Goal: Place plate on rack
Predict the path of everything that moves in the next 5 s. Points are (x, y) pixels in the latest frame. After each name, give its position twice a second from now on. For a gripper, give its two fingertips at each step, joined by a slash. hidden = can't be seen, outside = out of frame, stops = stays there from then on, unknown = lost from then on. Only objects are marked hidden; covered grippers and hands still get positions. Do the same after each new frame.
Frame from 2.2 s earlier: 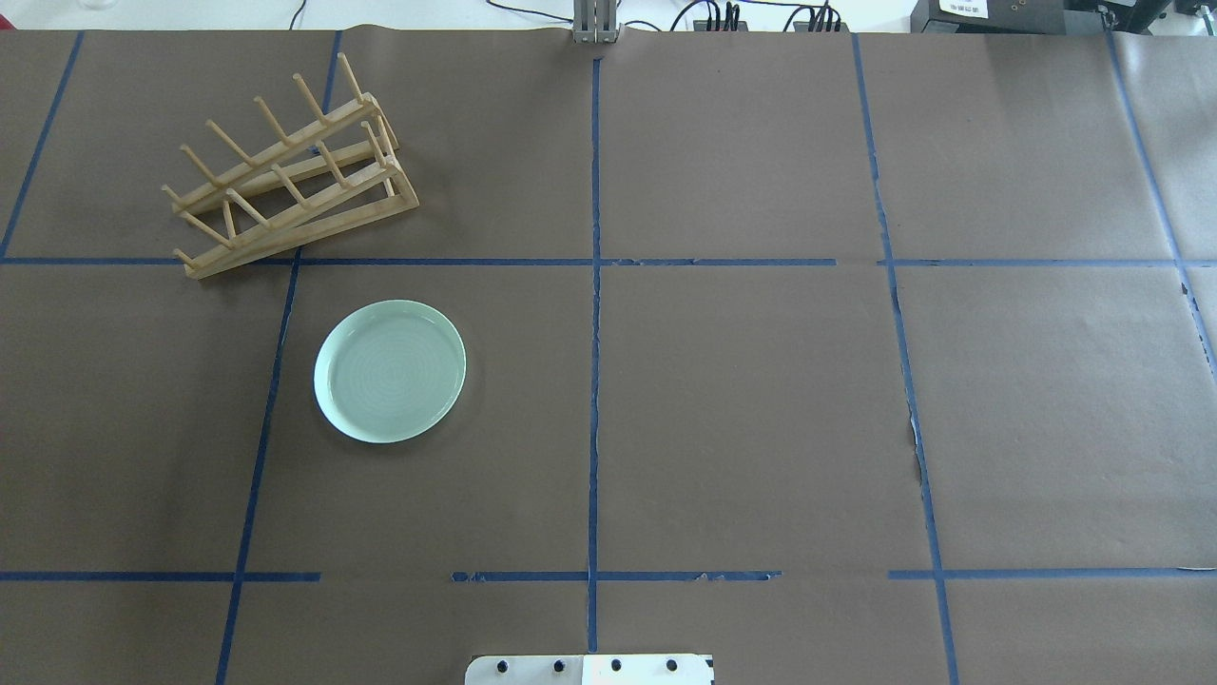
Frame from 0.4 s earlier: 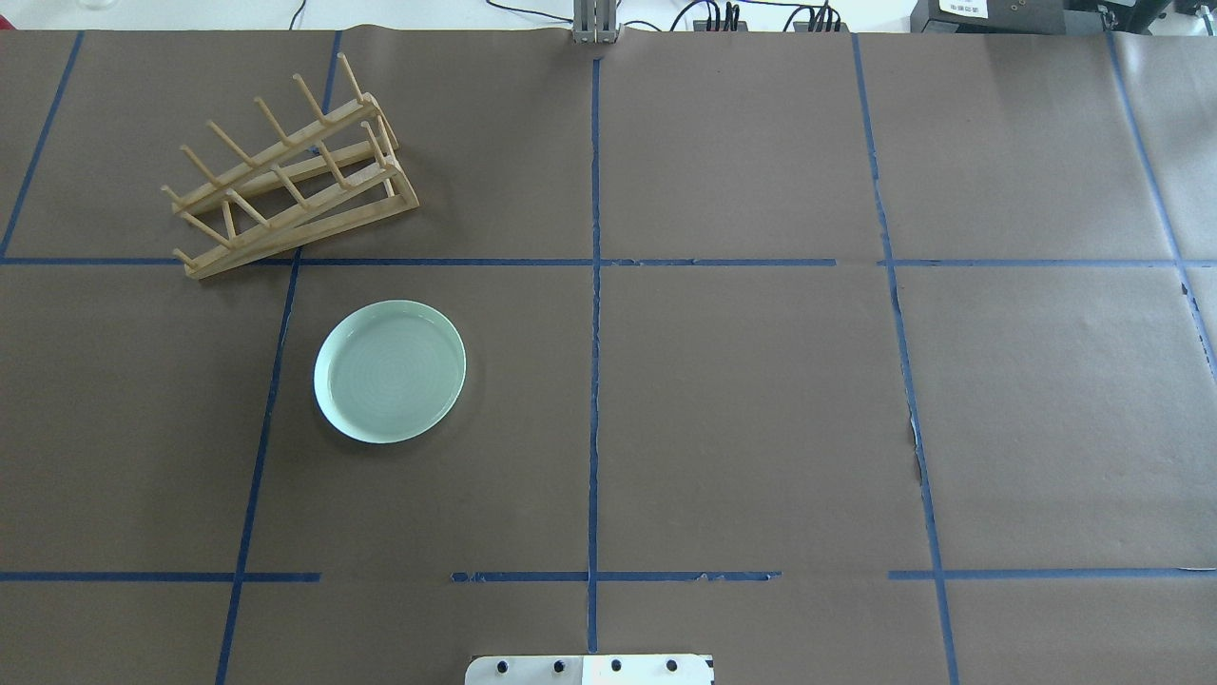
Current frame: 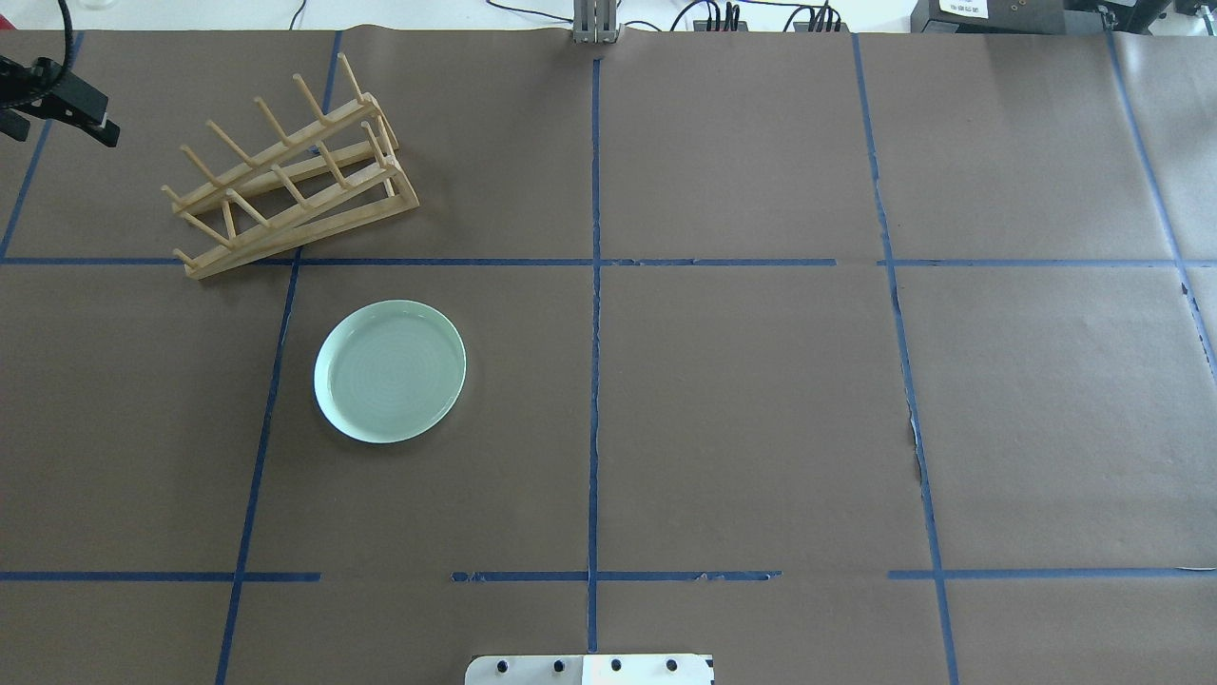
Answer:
pale green plate: (390, 371) (390, 371) (390, 371) (390, 371) (390, 371) (390, 371) (390, 371) (389, 370) (385, 375) (370, 379) (323, 341)
robot's left gripper: (24, 132)/(107, 139) (150, 180)/(236, 178) (276, 255)/(360, 249) (360, 304)/(440, 300) (403, 357)/(477, 356) (417, 374)/(488, 370) (421, 375)/(485, 372) (430, 376)/(480, 373) (454, 375)/(463, 375) (456, 370)/(458, 370) (416, 340)/(418, 340)

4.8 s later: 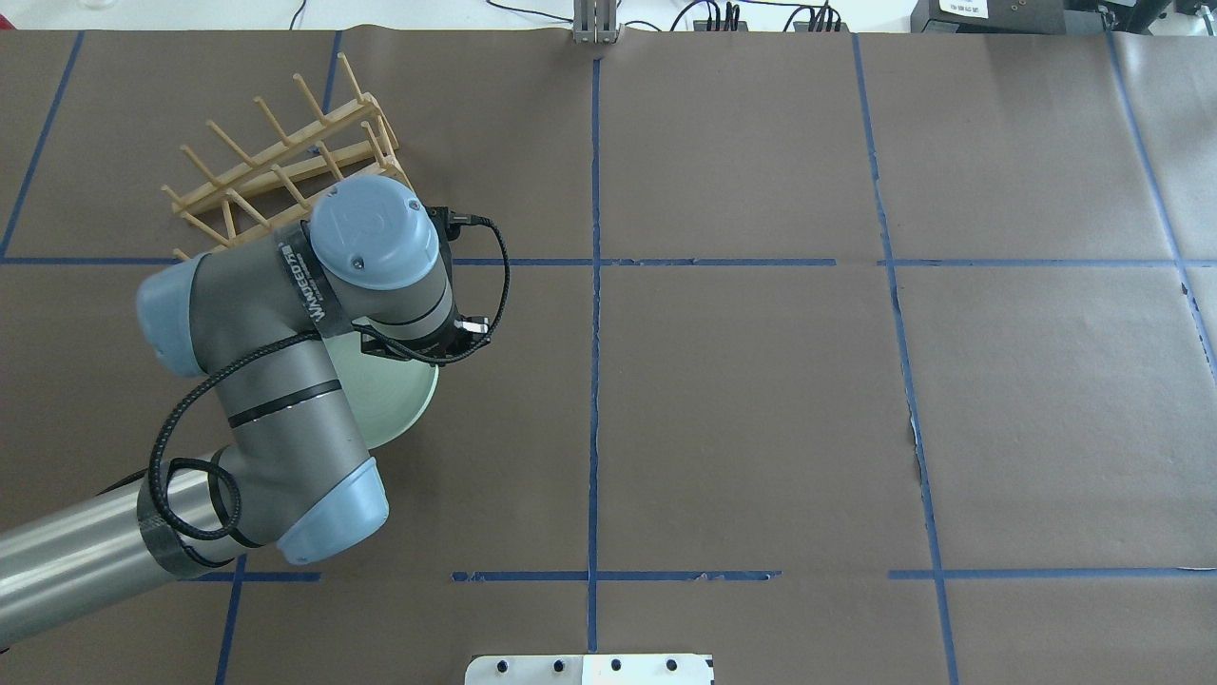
pale green plate: (358, 375) (283, 300) (156, 184) (95, 114) (106, 110) (117, 106) (137, 93) (181, 57) (224, 22) (251, 24) (274, 36)
robot's left gripper: (435, 357)/(438, 357) (372, 286)/(375, 286) (225, 130)/(228, 130) (150, 21)/(153, 20) outside (110, 25)/(111, 23) (93, 14)/(93, 12) outside outside outside outside

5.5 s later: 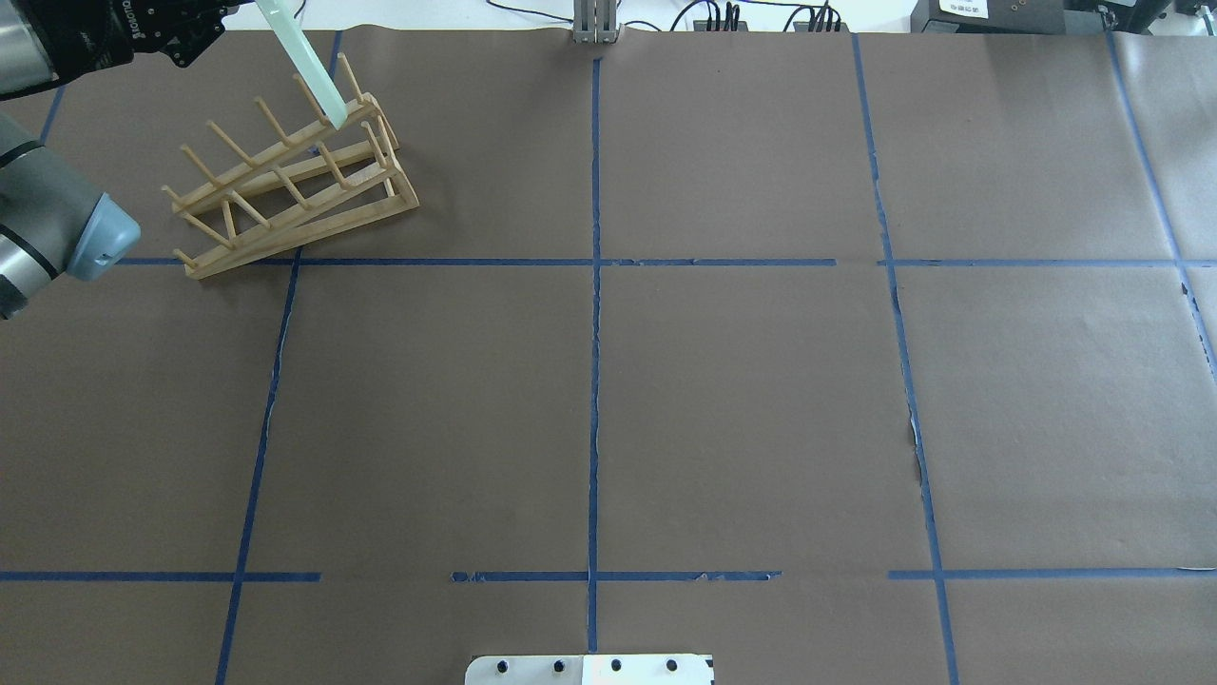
pale green plate: (295, 46) (310, 60) (315, 75) (314, 82) (314, 82) (317, 99) (338, 101) stops
robot's left gripper: outside (290, 9)/(289, 7) (292, 25)/(292, 23) (291, 29)/(291, 28) (291, 32)/(291, 30) (288, 47)/(289, 12) (275, 60)/outside (250, 63)/(268, 14) (140, 64)/(189, 48) outside/(62, 96) outside

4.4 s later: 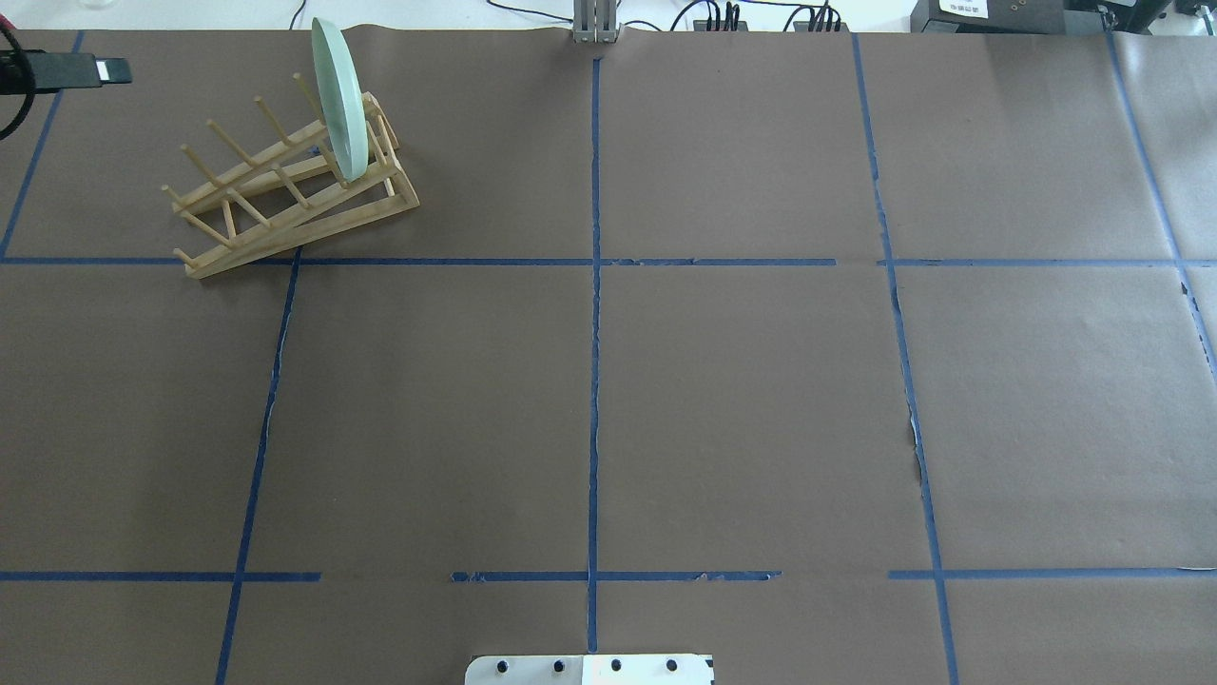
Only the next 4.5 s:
robot's left gripper: (25, 75)/(93, 83) outside outside outside outside outside outside stops

